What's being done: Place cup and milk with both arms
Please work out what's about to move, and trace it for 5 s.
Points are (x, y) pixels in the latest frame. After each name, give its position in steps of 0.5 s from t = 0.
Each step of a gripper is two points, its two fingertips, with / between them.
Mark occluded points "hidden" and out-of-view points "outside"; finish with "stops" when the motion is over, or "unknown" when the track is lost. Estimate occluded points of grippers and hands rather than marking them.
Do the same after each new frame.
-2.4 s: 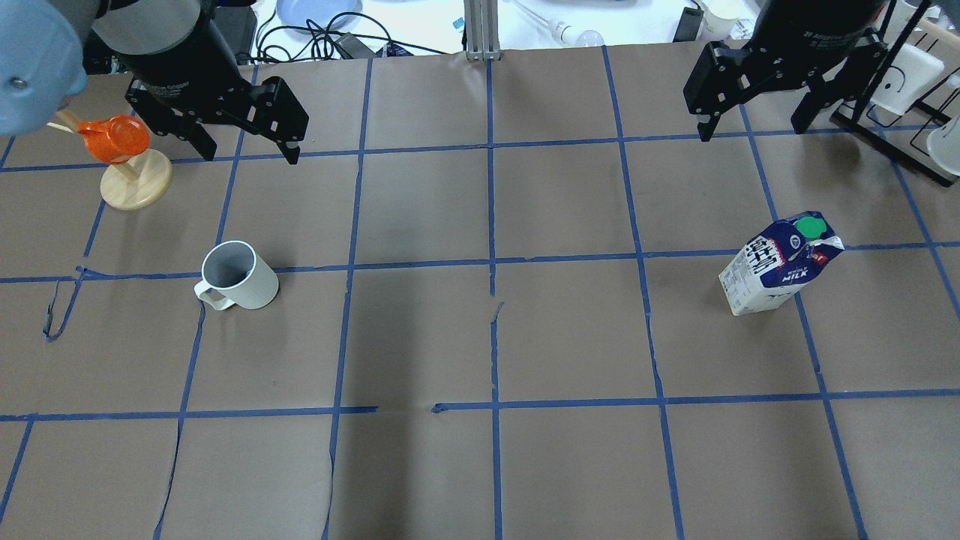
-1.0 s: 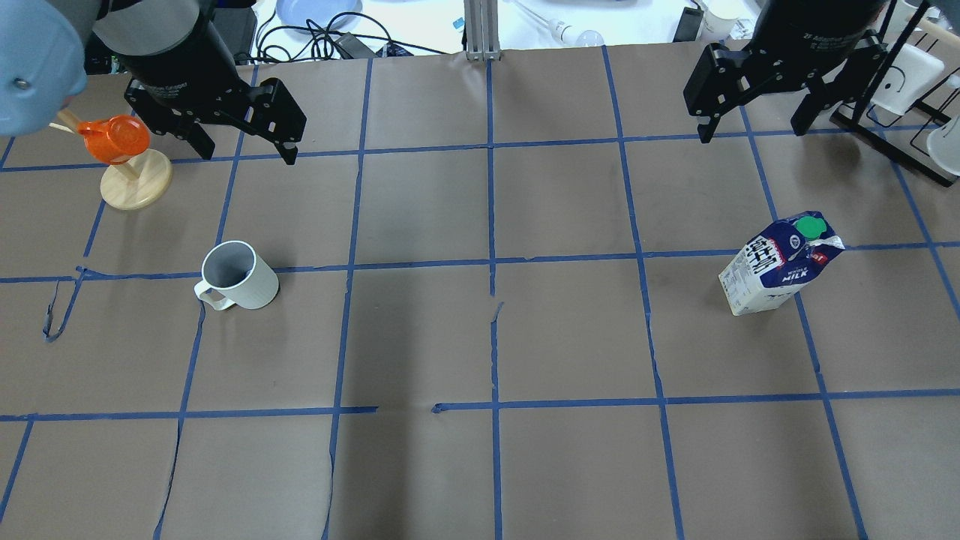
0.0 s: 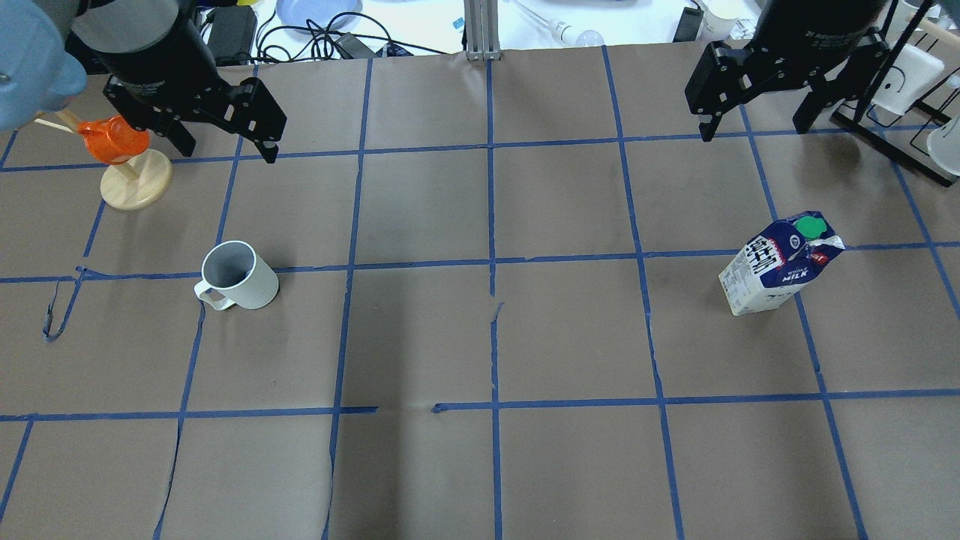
white mug: (237, 276) (237, 276) (237, 276) (237, 276) (237, 276) (266, 262) (324, 261) (389, 289) (454, 316) (494, 333) (494, 333)
robot's left gripper: (172, 151)/(245, 154) (152, 176)/(213, 179) (159, 217)/(212, 220) (182, 275)/(230, 277) (196, 277)/(225, 278) (228, 260)/(230, 260) (318, 243)/(321, 242) (436, 267)/(438, 266) (466, 324)/(469, 324) (461, 305)/(476, 304) (375, 204)/(441, 197)

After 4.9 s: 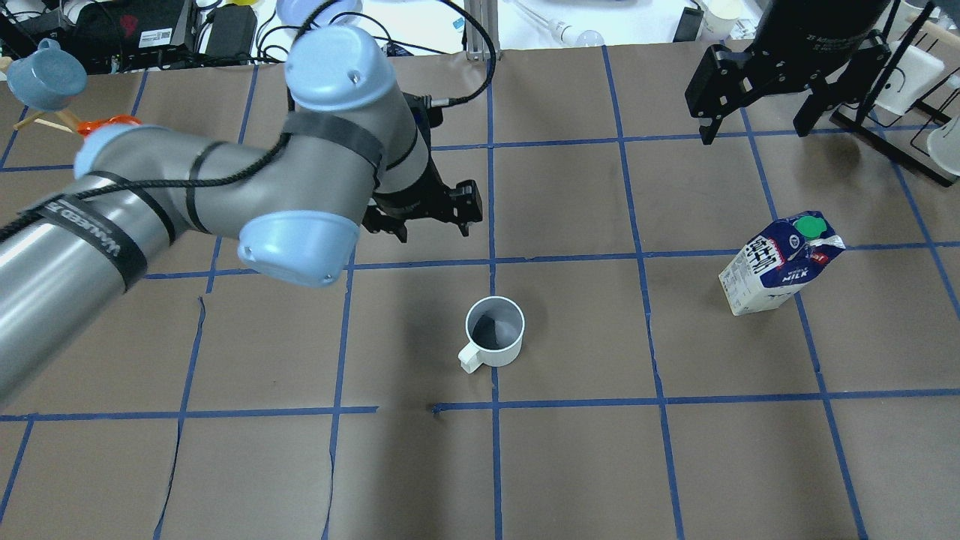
blue and white milk carton: (778, 264) (778, 264) (778, 264) (778, 264) (778, 264) (778, 264) (780, 262) (761, 258) (650, 288) (595, 312) (578, 327)
robot's left gripper: (410, 237)/(460, 231) (252, 133)/(328, 130) (178, 123)/(256, 119) stops
robot's right gripper: (708, 136)/(796, 129) (708, 137)/(795, 130) (707, 152)/(792, 144) (750, 179)/(826, 167) (795, 232)/(860, 222) (789, 246)/(842, 237) (800, 243)/(830, 238) (766, 232)/(794, 229) (648, 253)/(678, 253) (569, 305)/(599, 306) (556, 302)/(592, 303)

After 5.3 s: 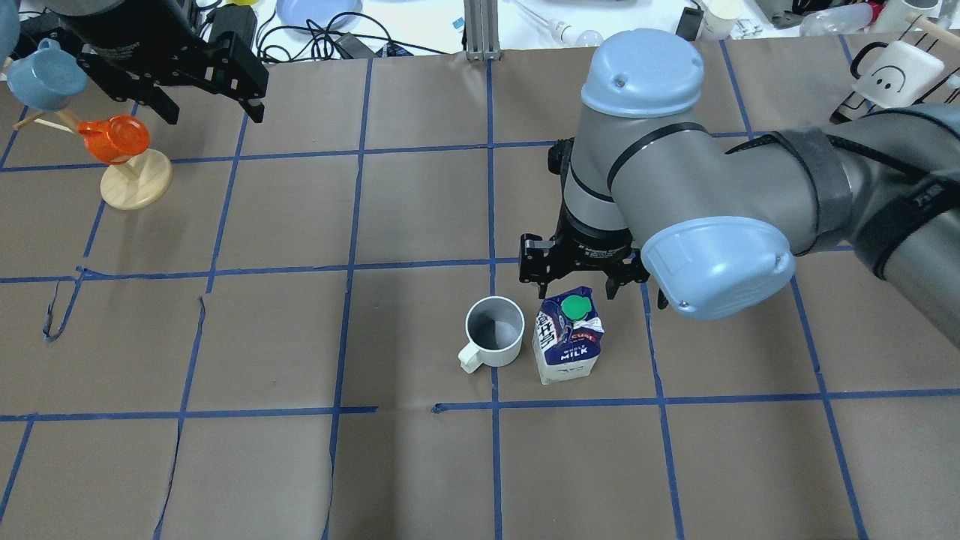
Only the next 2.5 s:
robot's right gripper: (548, 290)/(604, 291) (563, 193)/(642, 195) (632, 121)/(720, 129) (646, 122)/(734, 129) stops

